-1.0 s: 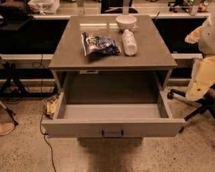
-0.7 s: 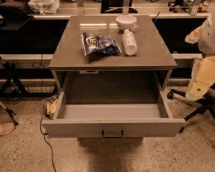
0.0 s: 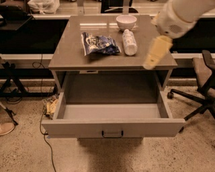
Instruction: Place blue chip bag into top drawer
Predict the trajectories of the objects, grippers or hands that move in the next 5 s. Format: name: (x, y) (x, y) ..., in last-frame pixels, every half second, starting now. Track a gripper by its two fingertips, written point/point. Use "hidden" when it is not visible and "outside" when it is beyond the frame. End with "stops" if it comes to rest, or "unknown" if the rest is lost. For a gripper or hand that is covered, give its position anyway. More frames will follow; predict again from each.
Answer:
blue chip bag: (100, 45) (100, 45) (100, 45) (100, 45) (100, 45) (100, 45) (100, 45) (102, 42) (109, 32) (122, 29) (125, 32)
robot gripper with yellow fingers: (147, 68)/(152, 22) (126, 59)/(133, 22) (126, 58)/(132, 22) (112, 56)/(117, 25) (99, 57)/(104, 30) (96, 58)/(100, 34) (96, 53)/(99, 39) (99, 44)/(101, 38) (109, 31)/(111, 25) (123, 28)/(125, 22) (127, 31)/(129, 25)

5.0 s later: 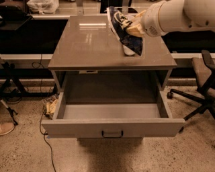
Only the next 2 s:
blue chip bag: (125, 32) (133, 49) (137, 73) (132, 86) (120, 108)
robot gripper with yellow fingers: (127, 31)/(129, 25) (134, 47)/(136, 40) (138, 69)/(138, 63) (134, 77)/(138, 67) (130, 83)/(140, 62)

